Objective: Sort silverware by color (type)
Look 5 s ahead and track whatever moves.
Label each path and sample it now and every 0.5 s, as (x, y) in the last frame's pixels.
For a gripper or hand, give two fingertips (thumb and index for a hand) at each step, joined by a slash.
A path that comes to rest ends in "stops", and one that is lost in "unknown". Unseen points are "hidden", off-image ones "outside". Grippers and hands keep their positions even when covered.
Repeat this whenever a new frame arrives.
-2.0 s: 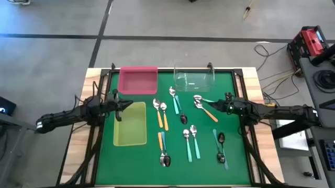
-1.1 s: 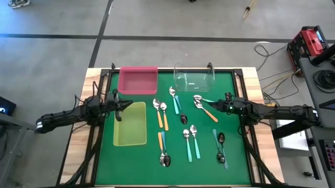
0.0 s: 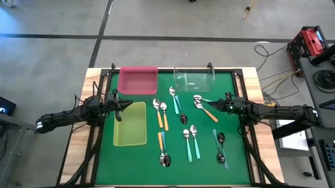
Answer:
robot's left gripper: (133, 102)/(133, 102) (133, 102)/(133, 102) (133, 102)/(133, 102) (131, 100)/(131, 100) (125, 93)/(125, 93) (129, 98)/(129, 98) (141, 90)/(141, 90) (138, 86)/(138, 86) (138, 85)/(138, 85) stops
robot's right gripper: (207, 104)/(208, 104) (206, 109)/(205, 108) (207, 111)/(206, 109) (193, 111)/(193, 108) (187, 103)/(188, 101) (181, 104)/(182, 101) (175, 104)/(176, 102) (194, 113)/(195, 111) (206, 109)/(207, 108) (204, 110)/(208, 106) (202, 111)/(206, 107)

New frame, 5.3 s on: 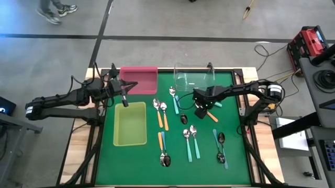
orange-handled silver spoon: (206, 111) (206, 111) (204, 111) (186, 88) (174, 70) (185, 69) (193, 71) (193, 74) (192, 76) stops
human hand: outside outside outside outside outside (205, 186)/(207, 180) (212, 183)/(214, 175) (210, 182)/(212, 174) stops
robot's right gripper: (201, 112)/(205, 107) (202, 110)/(204, 108) (198, 109)/(199, 109) (176, 89)/(176, 89) (168, 66)/(169, 66) (187, 70)/(187, 70) (188, 70)/(188, 69) (189, 75)/(189, 75) stops

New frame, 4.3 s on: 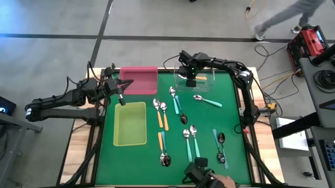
robot's left gripper: (133, 81)/(133, 81) (133, 81)/(133, 81) (133, 81)/(133, 81) (133, 81)/(133, 81) (134, 81)/(134, 81) (134, 81)/(134, 81) (137, 88)/(137, 88) (146, 99)/(146, 99) (152, 108)/(152, 108) (155, 120)/(155, 120) (157, 124)/(157, 124)
robot's right gripper: (189, 77)/(189, 77) (188, 77)/(188, 77) (188, 77)/(188, 77) (190, 78)/(190, 78) (190, 79)/(190, 78) (189, 79)/(190, 76) (179, 74)/(179, 71) (182, 94)/(182, 92) (187, 98)/(187, 97) (186, 113)/(186, 111) (194, 117)/(194, 115)

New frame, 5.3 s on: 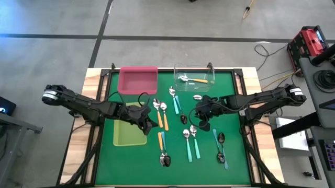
robot's left gripper: (157, 125)/(157, 125) (160, 124)/(160, 124) (163, 125)/(163, 125) (167, 124)/(167, 124) (168, 118)/(168, 118) (172, 119)/(172, 119) (177, 118)/(177, 118) (183, 115)/(182, 116) (184, 112)/(181, 115) (183, 108)/(179, 113) (184, 108)/(180, 113)
robot's right gripper: (195, 117)/(195, 115) (196, 120)/(196, 119) (201, 130)/(201, 129) (202, 132)/(202, 131) (196, 126)/(196, 125) (191, 122)/(191, 121) (196, 115)/(196, 113) (198, 115)/(198, 114) stops

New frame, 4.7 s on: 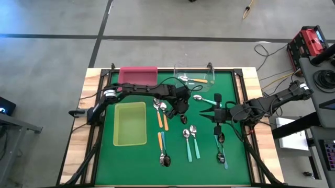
blue-handled black spoon: (181, 110) (181, 110) (181, 110) (181, 108) (181, 105) (177, 104) (160, 110) (144, 116) (132, 121) stops
robot's left gripper: (184, 108)/(180, 113) (185, 108)/(180, 113) (183, 109)/(179, 114) (181, 111)/(181, 112) (181, 111)/(181, 111) (180, 105)/(180, 105) (161, 104)/(161, 104) (144, 112)/(144, 112) (133, 118)/(133, 118) (133, 117)/(133, 117) (129, 117)/(129, 117)
robot's right gripper: (199, 114)/(199, 113) (199, 114)/(199, 113) (199, 114)/(199, 113) (199, 114)/(199, 113) (199, 114)/(199, 113) (199, 114)/(199, 113) (199, 112)/(199, 110) (198, 108)/(199, 107) (198, 104)/(198, 103) (197, 101)/(198, 99) (197, 101)/(197, 100)

